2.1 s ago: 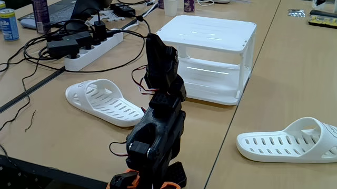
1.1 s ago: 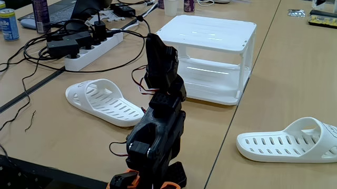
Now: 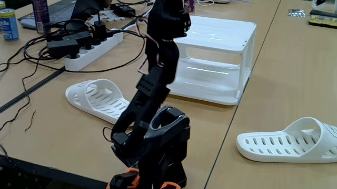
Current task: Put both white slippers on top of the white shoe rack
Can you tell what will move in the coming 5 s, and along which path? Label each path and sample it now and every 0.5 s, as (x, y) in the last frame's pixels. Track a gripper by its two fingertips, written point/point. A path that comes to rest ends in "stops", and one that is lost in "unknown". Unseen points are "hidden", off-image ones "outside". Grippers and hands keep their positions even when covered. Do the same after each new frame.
white slipper: (105, 103) (105, 103) (105, 103) (105, 103) (105, 103) (105, 103) (105, 103) (102, 105) (76, 108) (71, 109) (71, 109)
gripper: outside outside (247, 5)/(247, 6) (195, 61)/(195, 61) (165, 84)/(165, 85) (154, 96)/(153, 96) (145, 105)/(145, 105) (134, 115)/(134, 115) (95, 121)/(95, 121) (52, 115)/(52, 116) (49, 65)/(49, 65)

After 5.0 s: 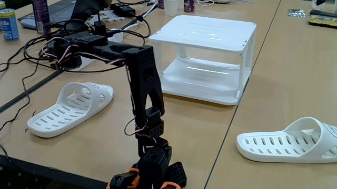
white slipper: (71, 109) (71, 109) (71, 110) (73, 108) (75, 107) (87, 106) (101, 105) (113, 104) stops
gripper: (49, 64)/(49, 65) (66, 61)/(66, 61) (90, 85)/(90, 85) (99, 96)/(99, 96) (120, 110)/(120, 110) (129, 115)/(129, 115) (135, 121)/(135, 121) (136, 110)/(136, 111) (138, 101)/(137, 107) (135, 92)/(134, 98) (143, 93)/(142, 99)

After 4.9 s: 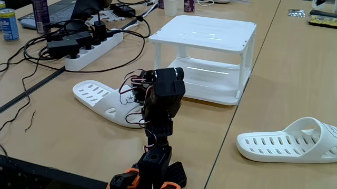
white slipper: (112, 104) (112, 104) (111, 104) (107, 102) (102, 99) (95, 86) (87, 67) (90, 33) (119, 5) (157, 9) (165, 12)
gripper: (141, 93)/(140, 99) (144, 105)/(144, 110) (138, 99)/(137, 109) (137, 98)/(136, 109) (119, 93)/(119, 104) (102, 83)/(103, 90) (90, 61)/(90, 62) (88, 22)/(88, 24) outside outside (166, 6)/(166, 7)

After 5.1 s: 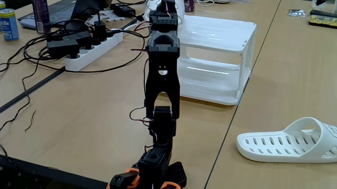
white slipper: (165, 12) (174, 18) (184, 21) (181, 24) stops
gripper: (166, 5)/(166, 6) (175, 10)/(175, 11) (186, 11)/(185, 12) (180, 12)/(178, 21) (168, 11)/(165, 21) (163, 11)/(161, 21) (170, 15)/(167, 25) (202, 4)/(199, 14) (307, 78)/(303, 85) (295, 143)/(294, 144) (284, 162)/(283, 162)

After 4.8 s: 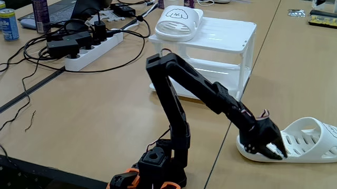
white slipper: (294, 142) (293, 141) (290, 143) (288, 145) (285, 146) (275, 146) stops
gripper: (286, 157)/(285, 157) (275, 153)/(275, 153) (256, 132)/(256, 132) (252, 122)/(251, 123) (263, 117)/(262, 118) (288, 126)/(288, 127) (299, 115)/(297, 116) (278, 82)/(274, 87) (252, 99)/(248, 105) (251, 106)/(243, 116) (251, 121)/(241, 131)

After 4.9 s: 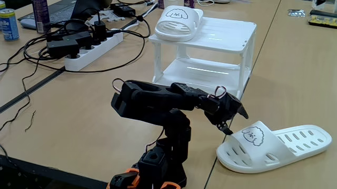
white slipper: (273, 148) (275, 149) (276, 150) (276, 150) (276, 149) (276, 145) (277, 141) (278, 139) (278, 139) (280, 139) (282, 139)
gripper: (248, 117)/(239, 127) (256, 126)/(245, 136) (267, 113)/(257, 124) (276, 151)/(264, 158) (269, 140)/(256, 147) (261, 127)/(249, 136) (255, 114)/(245, 124) (258, 113)/(248, 123) (253, 114)/(243, 124) (249, 121)/(239, 131) (263, 123)/(253, 132)

